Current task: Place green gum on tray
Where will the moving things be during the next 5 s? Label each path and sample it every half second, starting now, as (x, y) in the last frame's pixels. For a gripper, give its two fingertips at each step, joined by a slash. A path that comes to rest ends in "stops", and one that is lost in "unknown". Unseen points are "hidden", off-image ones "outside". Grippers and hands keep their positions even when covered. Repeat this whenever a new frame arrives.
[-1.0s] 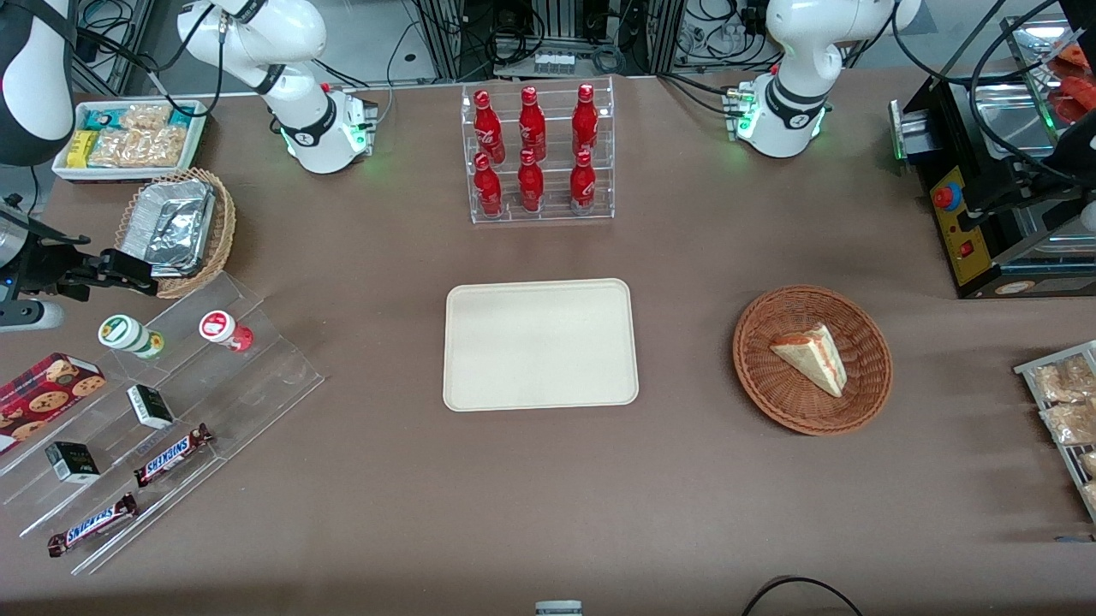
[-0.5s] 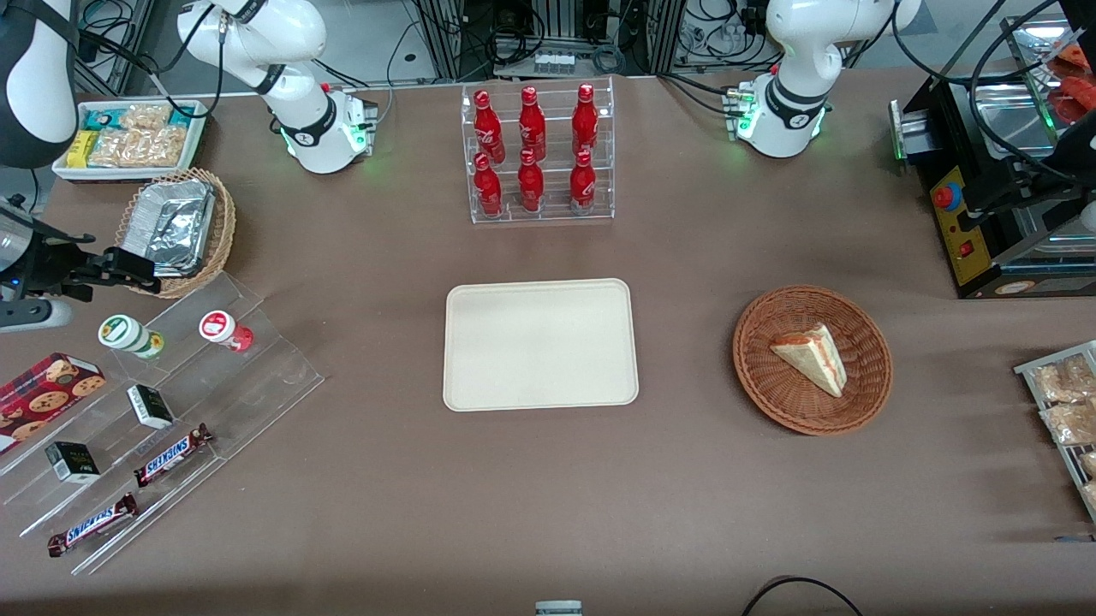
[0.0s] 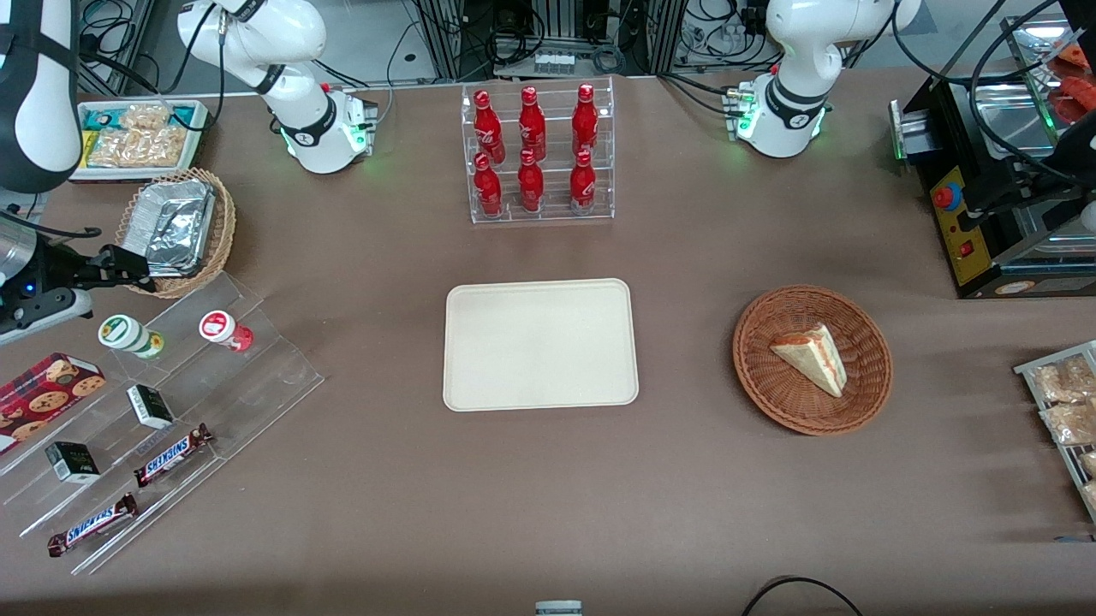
green-lidded gum bottle: (130, 337) (130, 337) (130, 337) (130, 337) (130, 337) (130, 337) (157, 343) (229, 349) (330, 348) (417, 348) (484, 344)
gripper: (93, 313)/(150, 289) (77, 323)/(128, 289) (82, 337)/(132, 302) (90, 349)/(138, 316) (100, 351)/(141, 323) (109, 348)/(138, 328) (120, 355)/(151, 334) (209, 358)/(240, 339) (315, 353)/(346, 341) (401, 355)/(431, 348) (472, 349)/(502, 346)

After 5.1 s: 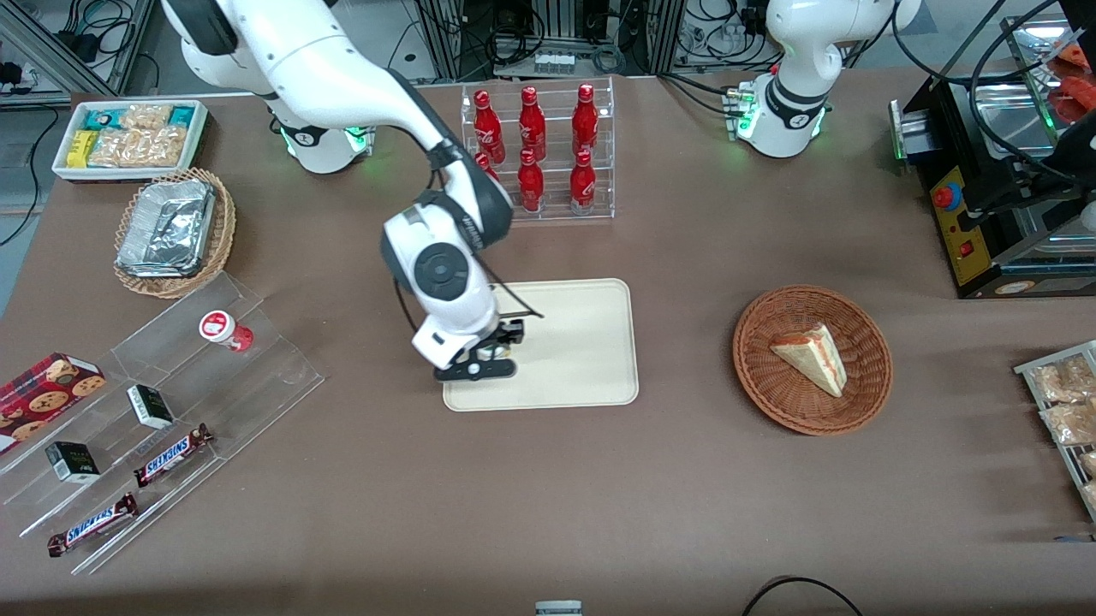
green-lidded gum bottle: (493, 344) hidden hidden hidden hidden hidden (534, 339) stops
gripper: (480, 346)/(509, 344) (520, 334)/(548, 333) (523, 336)/(551, 335) (518, 341)/(552, 340) (512, 342)/(557, 340) (504, 340)/(552, 336) (477, 319)/(527, 311) (407, 309)/(462, 296) (334, 308)/(393, 299) (256, 318)/(315, 317) (174, 296)/(234, 293)

